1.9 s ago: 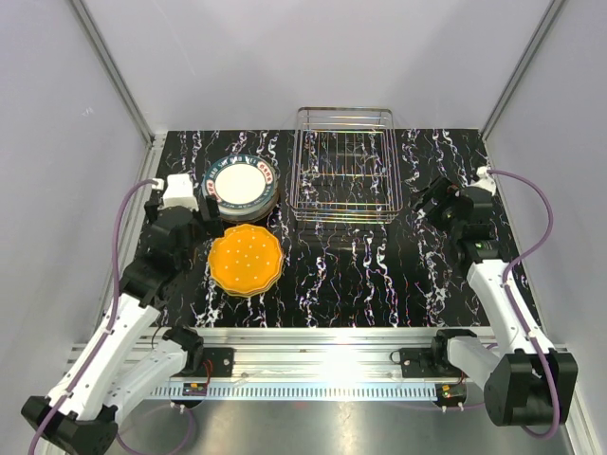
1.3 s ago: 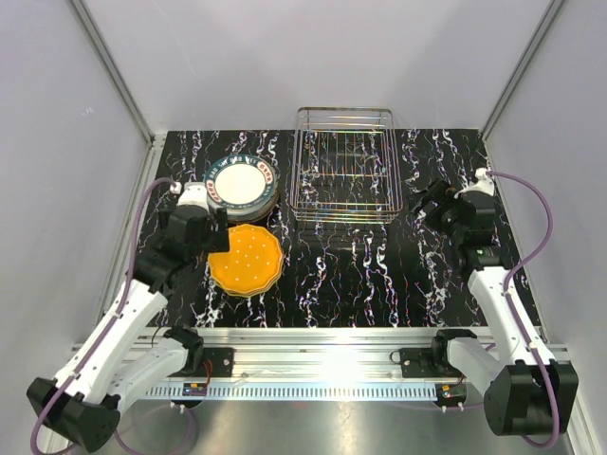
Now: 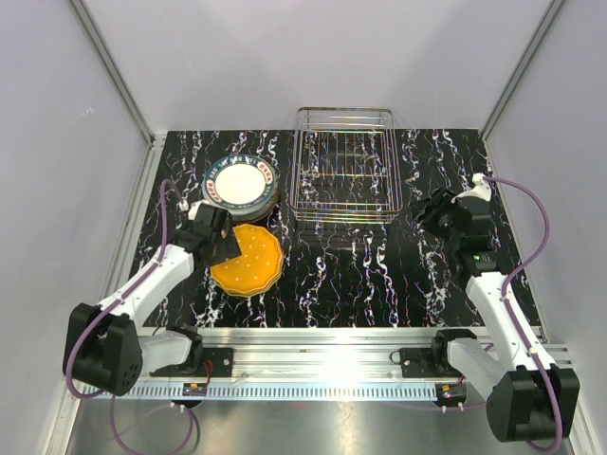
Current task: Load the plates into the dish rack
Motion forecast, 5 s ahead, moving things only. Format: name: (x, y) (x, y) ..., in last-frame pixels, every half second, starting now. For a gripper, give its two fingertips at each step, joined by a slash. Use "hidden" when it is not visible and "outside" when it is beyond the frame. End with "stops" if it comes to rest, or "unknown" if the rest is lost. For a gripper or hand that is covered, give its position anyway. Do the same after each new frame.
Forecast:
orange dotted plate: (246, 258) (246, 258) (250, 255) (259, 250) (257, 251) (254, 251) (252, 251) (251, 251) (250, 250) (251, 248) (255, 247)
robot's left gripper: (204, 263)/(232, 253) (208, 269)/(230, 257) (216, 262)/(225, 258) (225, 257)/(229, 255) (221, 258)/(224, 257) (219, 257)/(221, 256) (218, 246)/(220, 245) (217, 245)/(219, 244) (217, 245)/(218, 244) (221, 244)/(223, 244) (224, 241)/(226, 240)
robot's right gripper: (412, 204)/(424, 211) (412, 204)/(423, 210) (412, 204)/(422, 210) (412, 204)/(422, 210) (406, 205)/(419, 212) (389, 204)/(402, 206) (326, 245)/(338, 234) (266, 289)/(279, 268) (238, 293)/(252, 270) (239, 282)/(251, 264) (247, 272)/(251, 266)

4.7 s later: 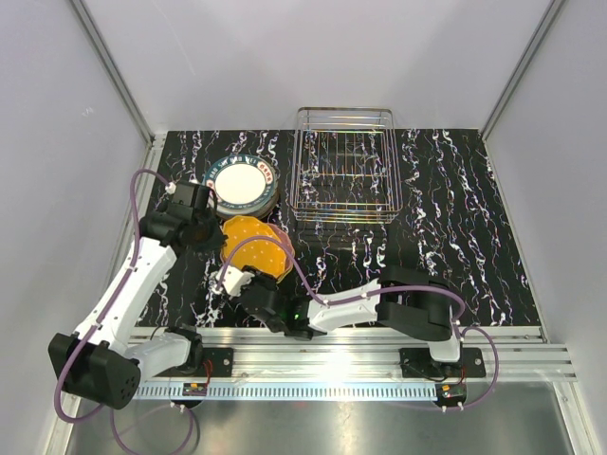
orange dotted plate: (253, 247) (256, 246) (259, 244) (265, 214) (271, 159) hidden (290, 151) (293, 152) stops
robot's left gripper: (222, 243)/(224, 243) (224, 239)/(230, 236) (208, 225)/(231, 214) (167, 210)/(202, 197) (178, 229)/(214, 221) (188, 229)/(223, 223) (191, 230)/(226, 225) stops
robot's right gripper: (244, 274)/(250, 266) (248, 271)/(252, 265) (248, 268)/(252, 263) (248, 233)/(253, 228) (272, 155)/(279, 152) (277, 156)/(284, 155) (285, 146)/(291, 145) stops

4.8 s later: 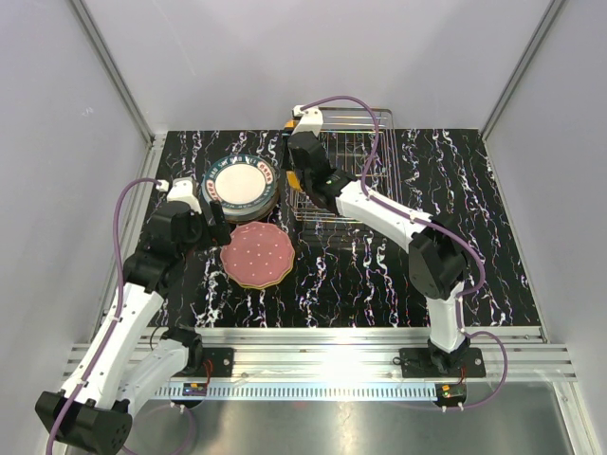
robot's right gripper: (282, 146)/(288, 146) (282, 145)/(288, 145) (283, 145)/(289, 145) (289, 142)/(295, 142) (294, 143)/(299, 144) (300, 144)/(305, 146) (297, 142)/(303, 144) (299, 143)/(304, 144) (298, 152)/(303, 153) (288, 149)/(293, 149) (287, 148)/(292, 149)

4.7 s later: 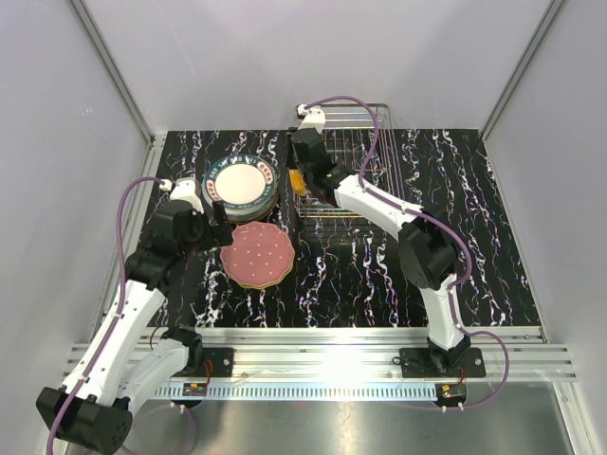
robot's right gripper: (287, 149)/(292, 149) (288, 147)/(294, 147) (288, 140)/(297, 140) (288, 141)/(295, 141) (297, 141)/(302, 141) (295, 142)/(300, 142) (291, 142)/(296, 142) (288, 143)/(293, 142) (289, 146)/(294, 145) (293, 154)/(299, 153) (291, 157)/(296, 156)

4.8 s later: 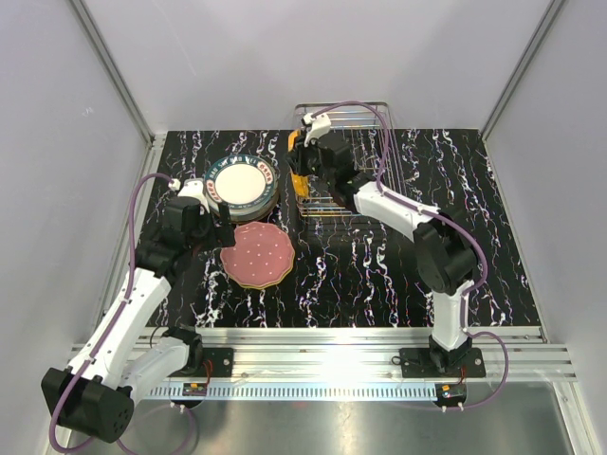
robot's left gripper: (198, 235)/(232, 231) (198, 235)/(232, 232) (198, 237)/(232, 233) (198, 235)/(232, 231) (196, 223)/(231, 219) (196, 223)/(231, 219) (195, 226)/(230, 223) (195, 228)/(230, 225) (193, 231)/(228, 227) (188, 231)/(223, 225) (193, 205)/(222, 193)
robot's right gripper: (289, 158)/(295, 157) (289, 153)/(294, 152) (290, 152)/(295, 151) (300, 192)/(321, 189) (295, 172)/(317, 168) (304, 168)/(309, 166) (298, 165)/(299, 165) (292, 171)/(305, 168) (297, 164)/(317, 158) (328, 194)/(338, 191) (339, 224)/(343, 223)

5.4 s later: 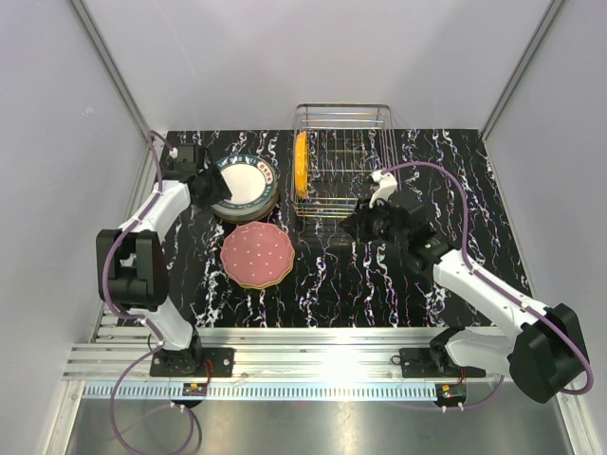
white plate with lettered green rim: (240, 183) (240, 183) (240, 182) (245, 182) (242, 184) (234, 185) (228, 179) (236, 193) (248, 216) (284, 201) (319, 185)
robot's left gripper: (211, 207)/(229, 197) (211, 201)/(227, 192) (216, 208)/(224, 200) (219, 199)/(221, 197) (214, 196)/(216, 195) (206, 185)/(207, 184) (198, 179)/(199, 178) (203, 200)/(204, 199) (213, 217)/(214, 216) (210, 210)/(228, 194) (189, 197)/(216, 185)
robot's right gripper: (341, 223)/(344, 222) (340, 225)/(343, 224) (340, 225)/(343, 224) (341, 225)/(343, 224) (338, 224)/(344, 222) (319, 231)/(328, 225) (277, 234)/(287, 221) (245, 247)/(256, 226) (248, 240)/(248, 239) (260, 242)/(261, 242) (319, 219)/(319, 218)

